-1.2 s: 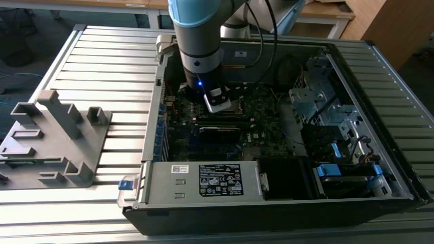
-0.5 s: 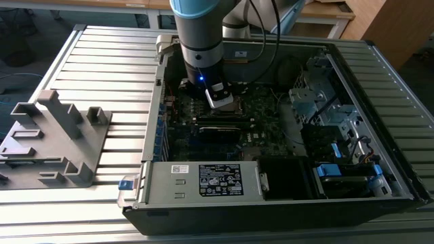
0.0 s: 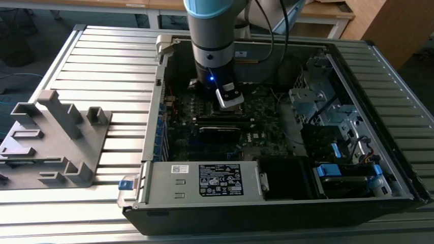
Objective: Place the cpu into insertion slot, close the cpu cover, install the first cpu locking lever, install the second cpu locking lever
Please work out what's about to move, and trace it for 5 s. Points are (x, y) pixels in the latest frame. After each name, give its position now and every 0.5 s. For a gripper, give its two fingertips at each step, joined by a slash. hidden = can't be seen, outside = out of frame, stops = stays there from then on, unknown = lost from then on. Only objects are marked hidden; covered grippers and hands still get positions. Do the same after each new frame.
gripper: (217, 110)/(217, 110) (223, 110)/(223, 110) (226, 110)/(226, 110) (227, 108)/(227, 108) (227, 106)/(227, 106) (228, 104)/(228, 104) (229, 108)/(229, 108) (232, 107)/(232, 107) (231, 105)/(231, 105) stops

